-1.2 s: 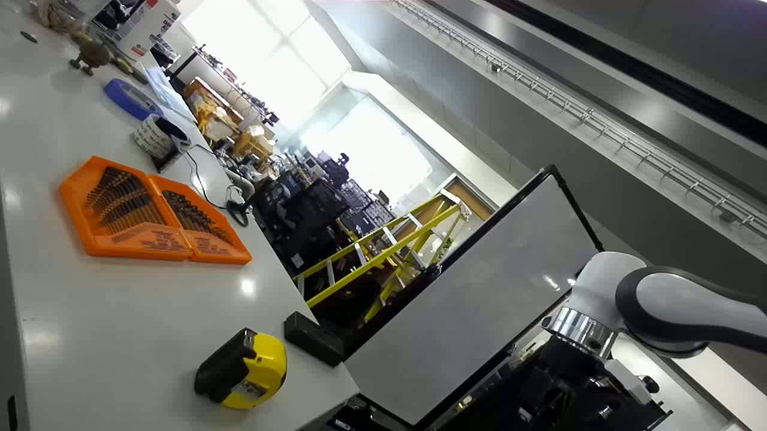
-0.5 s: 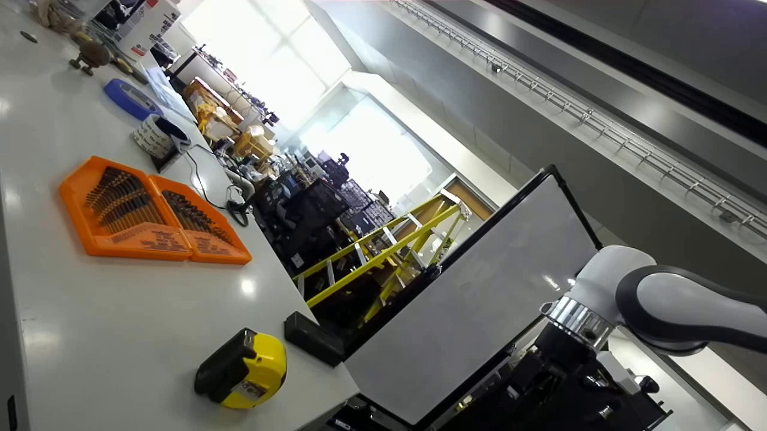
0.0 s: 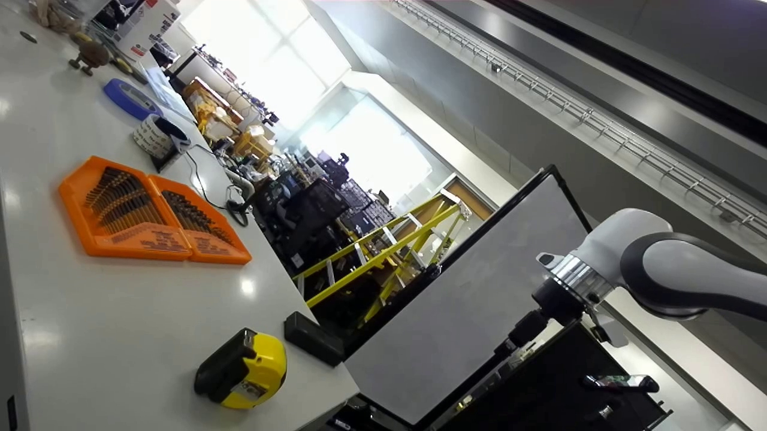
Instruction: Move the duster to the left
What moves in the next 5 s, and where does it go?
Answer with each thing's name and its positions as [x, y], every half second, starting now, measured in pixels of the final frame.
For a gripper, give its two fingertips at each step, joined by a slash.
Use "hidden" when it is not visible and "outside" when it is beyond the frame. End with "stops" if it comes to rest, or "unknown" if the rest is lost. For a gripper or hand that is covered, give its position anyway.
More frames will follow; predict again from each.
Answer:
black rectangular duster: [314, 339] [314, 339] [314, 339] [314, 339] [314, 339] [314, 339] [314, 339] [315, 338] [323, 330] [343, 309] [310, 310]
gripper: [504, 346]/[498, 354] [490, 332]/[489, 344] [466, 315]/[466, 329] [414, 314]/[424, 339] [373, 300]/[383, 332] [344, 299]/[347, 334] [320, 313]/[322, 348] [309, 325]/[308, 349] [317, 316]/[314, 333] [342, 295]/[333, 300] [315, 302]/[300, 296]

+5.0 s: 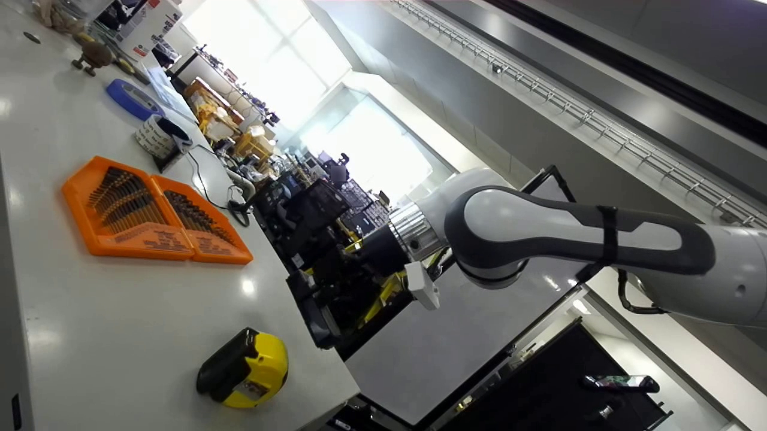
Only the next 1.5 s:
black rectangular duster: [310, 310] [299, 311] [294, 320] [283, 324]
gripper: [315, 302]/[300, 296] [306, 307]/[287, 292] [313, 314]/[289, 295] [320, 313]/[287, 286]

